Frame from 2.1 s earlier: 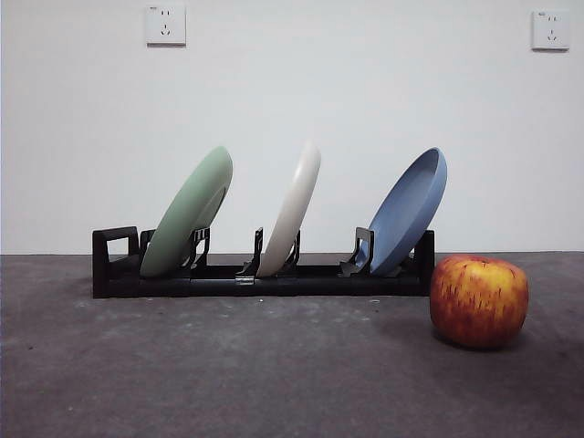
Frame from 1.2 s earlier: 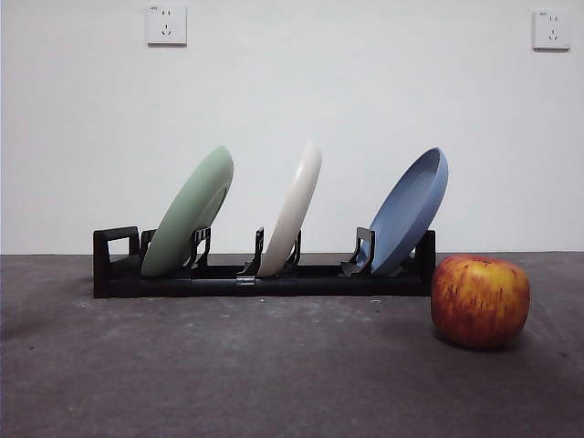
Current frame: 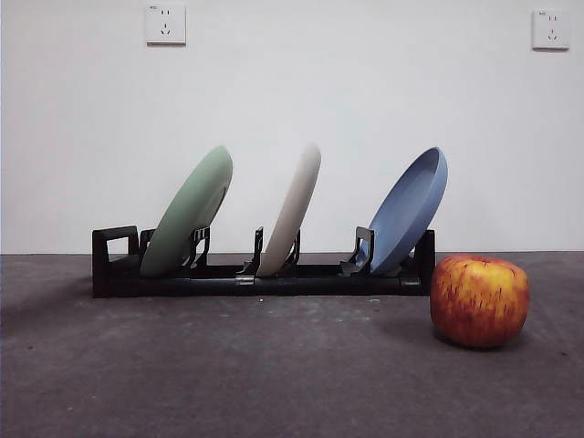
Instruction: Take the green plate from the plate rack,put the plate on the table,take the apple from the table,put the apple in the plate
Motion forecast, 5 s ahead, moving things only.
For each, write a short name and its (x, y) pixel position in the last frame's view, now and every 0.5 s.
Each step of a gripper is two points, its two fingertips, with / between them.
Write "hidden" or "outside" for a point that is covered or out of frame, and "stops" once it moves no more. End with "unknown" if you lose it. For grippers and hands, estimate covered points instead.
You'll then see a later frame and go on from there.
green plate: (187, 212) (187, 212) (187, 212) (187, 212) (187, 212) (195, 184) (205, 149) hidden (107, 67) (231, 282) (239, 321)
left gripper: outside (103, 46)/(148, 1) (167, 81)/(219, 52) (186, 132)/(240, 111) (198, 158)/(233, 147) (223, 129)/(234, 130) (234, 98)/(244, 99) outside (169, 32)/(180, 37) (305, 271)/(314, 276) (315, 333)/(331, 346)
right gripper: outside (470, 0)/(504, 1) (471, 0)/(505, 3) (473, 0)/(507, 4) (477, 0)/(510, 6) (481, 0)/(515, 8) (483, 0)/(516, 9) (483, 0)/(517, 9) (486, 0)/(520, 12) (488, 0)/(522, 12) (494, 0)/(528, 15)

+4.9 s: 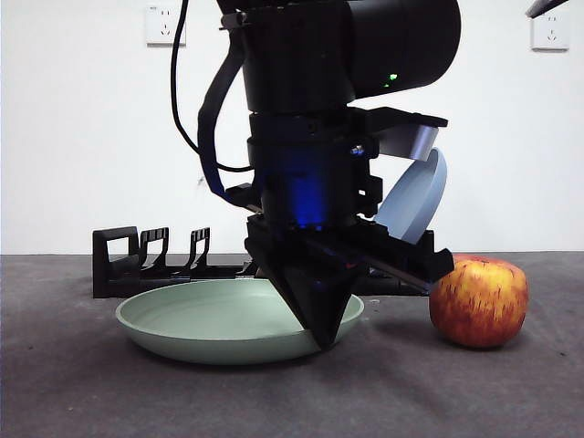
red-yellow apple: (479, 301) (479, 301) (479, 301) (479, 301) (479, 301) (479, 301) (463, 298) (437, 173) (219, 34) (204, 194) (253, 273)
left gripper: (317, 338)/(327, 348) (309, 316)/(349, 341) outside outside outside outside outside outside outside outside outside
right gripper: (494, 0)/(527, 15) (496, 0)/(530, 17) outside outside outside (408, 236)/(506, 245) (428, 278)/(507, 276) (407, 156)/(481, 156) (192, 22)/(268, 47) (178, 161)/(253, 188) (220, 255)/(295, 254)

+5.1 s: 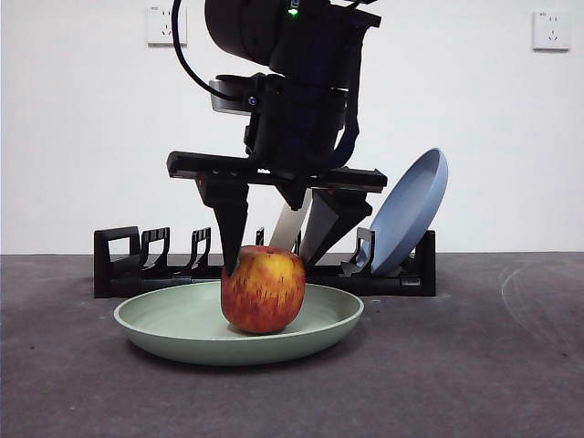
right gripper: (229, 275)/(304, 267) (216, 275)/(309, 268) (210, 224)/(317, 223) (219, 51)/(321, 73) outside outside outside outside outside outside outside

